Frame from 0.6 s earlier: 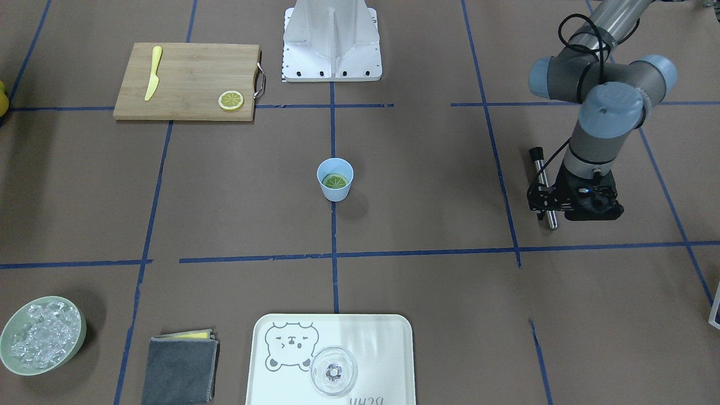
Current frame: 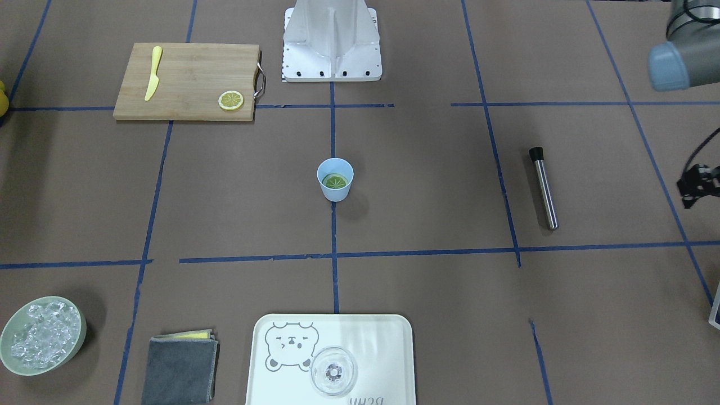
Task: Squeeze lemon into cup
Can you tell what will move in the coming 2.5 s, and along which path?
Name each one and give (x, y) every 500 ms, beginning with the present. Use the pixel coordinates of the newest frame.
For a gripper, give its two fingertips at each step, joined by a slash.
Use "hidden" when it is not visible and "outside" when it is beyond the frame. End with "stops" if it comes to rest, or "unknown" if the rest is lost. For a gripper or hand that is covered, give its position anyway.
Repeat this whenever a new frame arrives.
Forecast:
robot's left gripper: outside/(682, 205) outside outside outside outside outside

